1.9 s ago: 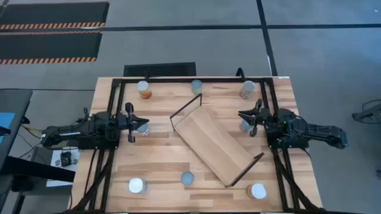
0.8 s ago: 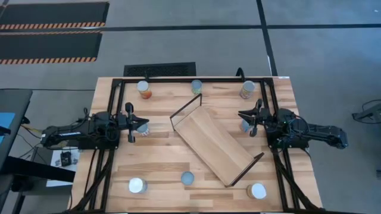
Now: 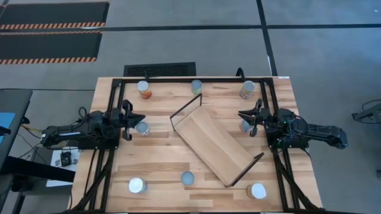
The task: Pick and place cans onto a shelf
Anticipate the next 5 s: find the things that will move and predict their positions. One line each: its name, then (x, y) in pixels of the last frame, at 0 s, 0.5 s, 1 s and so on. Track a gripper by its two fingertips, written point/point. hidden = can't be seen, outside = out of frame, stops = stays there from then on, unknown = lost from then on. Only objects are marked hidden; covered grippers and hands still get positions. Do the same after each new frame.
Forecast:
orange-labelled can: (144, 90) (144, 90) (144, 90) (144, 90) (144, 90) (146, 83) (168, 90) (197, 111) (210, 121) (211, 124) (211, 125)
robot's left gripper: (145, 116)/(145, 116) (149, 98)/(149, 98) (147, 88)/(147, 88) (145, 88)/(146, 91) (144, 86)/(145, 89) (144, 83)/(144, 83) (161, 86)/(161, 86) (196, 114)/(196, 114) (208, 121)/(208, 121) (209, 125)/(209, 125) (211, 126)/(211, 126)

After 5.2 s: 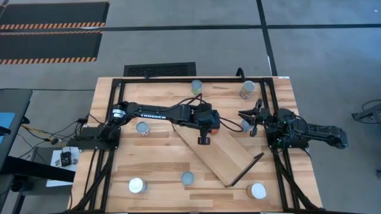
robot's left gripper: (212, 126)/(212, 126) (212, 124)/(212, 125) (214, 127)/(213, 128) (220, 122)/(220, 122) (201, 124)/(201, 124) (168, 125)/(168, 125) (158, 127)/(158, 127) stops
robot's right gripper: (238, 114)/(238, 111) (238, 114)/(239, 111) (238, 114)/(238, 111) (238, 114)/(239, 111) (238, 114)/(238, 111) (238, 115)/(238, 112) (238, 115)/(238, 112) (242, 111)/(242, 109) (238, 111)/(238, 111) (240, 119)/(241, 117) (241, 125)/(245, 121)

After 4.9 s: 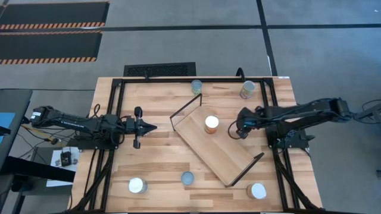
robot's right gripper: (242, 125)/(246, 120) (243, 127)/(245, 125) (248, 128)/(250, 124) (251, 133)/(254, 128) (248, 134)/(250, 132) (248, 131)/(249, 131) (230, 141)/(230, 140) (225, 141)/(225, 141) (224, 142)/(224, 139) (225, 138)/(225, 136) (212, 121)/(212, 121)

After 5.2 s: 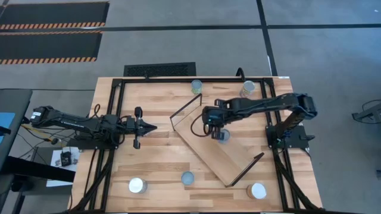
tall silver can with pale label: (247, 90) (247, 90) (247, 90) (247, 90) (247, 90) (247, 90) (247, 90) (246, 104) (245, 121) (243, 139) (241, 148)
robot's right gripper: (212, 122)/(212, 122) (215, 125)/(215, 124) (213, 119)/(213, 119) (224, 110)/(224, 110) (242, 90)/(243, 89) (243, 87)/(248, 85) (242, 88)/(246, 86) (245, 91)/(246, 91) (246, 106)/(246, 106) (243, 136)/(243, 135) (240, 146)/(240, 145)

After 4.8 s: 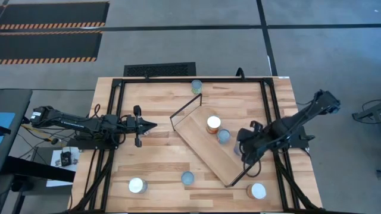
robot's right gripper: (241, 144)/(241, 144) (238, 148)/(238, 147) (237, 151)/(238, 149) (237, 152)/(238, 149) (230, 146)/(230, 143) (221, 136)/(222, 136) (225, 138)/(225, 137) (224, 137)/(224, 136) (222, 136)/(223, 135) (223, 135)/(224, 134) (226, 137)/(226, 136)

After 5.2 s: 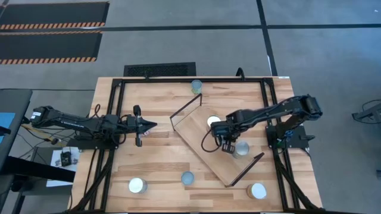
robot's left gripper: (157, 124)/(157, 124) (157, 124)/(157, 124) (157, 124)/(157, 124) (157, 124)/(157, 124) (157, 124)/(157, 124) (157, 124)/(157, 124) (157, 126)/(157, 126) (157, 125)/(157, 125) (153, 122)/(153, 122) (156, 113)/(156, 113) (158, 103)/(158, 103)
robot's right gripper: (227, 139)/(227, 138) (227, 140)/(227, 139) (216, 124)/(216, 123) (213, 122)/(213, 121) (217, 127)/(217, 127) (219, 128)/(219, 127) (216, 118)/(216, 117) (222, 108)/(222, 107) (225, 99)/(225, 98) (227, 95)/(227, 95) (225, 85)/(225, 85)

